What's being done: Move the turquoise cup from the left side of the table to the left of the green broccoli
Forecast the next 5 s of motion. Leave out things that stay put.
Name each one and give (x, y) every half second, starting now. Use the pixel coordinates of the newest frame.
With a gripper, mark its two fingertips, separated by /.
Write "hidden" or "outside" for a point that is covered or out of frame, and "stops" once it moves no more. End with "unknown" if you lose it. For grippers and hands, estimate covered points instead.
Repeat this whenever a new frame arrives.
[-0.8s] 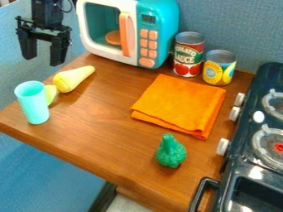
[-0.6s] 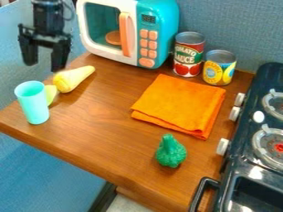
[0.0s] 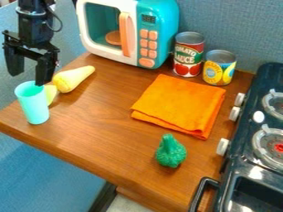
turquoise cup: (33, 102) (33, 102) (33, 102) (33, 102) (34, 102) (27, 94) (63, 93) (105, 102) (118, 119) (122, 125) (120, 126)
black robot gripper: (16, 75)/(42, 85) (14, 79)/(38, 90) (15, 84)/(40, 95) (25, 93)/(49, 103) (35, 100)/(53, 109) (31, 95)/(38, 100) (66, 96)/(70, 100) (107, 105)/(111, 110) (121, 123)/(124, 129) (126, 130)/(129, 135) (114, 116)/(123, 126)

